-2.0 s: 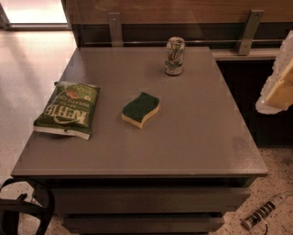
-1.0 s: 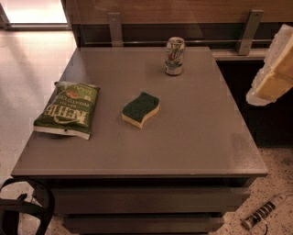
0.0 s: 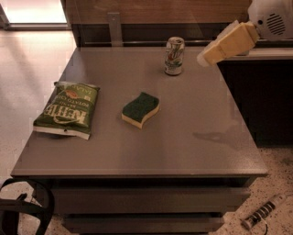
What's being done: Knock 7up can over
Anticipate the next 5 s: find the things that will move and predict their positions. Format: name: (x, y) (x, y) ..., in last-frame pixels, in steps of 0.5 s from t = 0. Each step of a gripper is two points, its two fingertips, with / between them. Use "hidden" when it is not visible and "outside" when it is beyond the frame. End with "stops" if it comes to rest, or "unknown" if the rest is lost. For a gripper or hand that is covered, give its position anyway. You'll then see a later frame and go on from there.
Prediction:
robot gripper with yellow fingers: (201, 61)/(256, 5) (193, 49)/(245, 3) (187, 44)/(237, 4) (186, 44)/(235, 6) (183, 44)/(227, 12) (183, 48)/(223, 19) (184, 53)/(219, 26) (179, 56)/(210, 30) (175, 60)/(201, 34) (171, 62)/(193, 39) (170, 60)/(184, 45)

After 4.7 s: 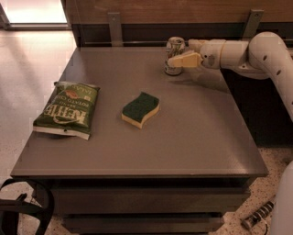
7up can: (174, 56) (174, 56) (174, 56) (172, 56) (174, 53) (179, 48) (182, 47) (183, 48) (180, 54) (176, 62) (173, 68)
robot gripper with yellow fingers: (170, 63)/(190, 43) (170, 58)/(180, 46) (169, 57)/(176, 47) (167, 57)/(173, 48) (169, 53)/(174, 44) (174, 49)/(178, 40) (176, 49)/(179, 40) (175, 51)/(179, 42) (172, 58)/(176, 49) (168, 66)/(172, 56) (165, 73)/(168, 63)

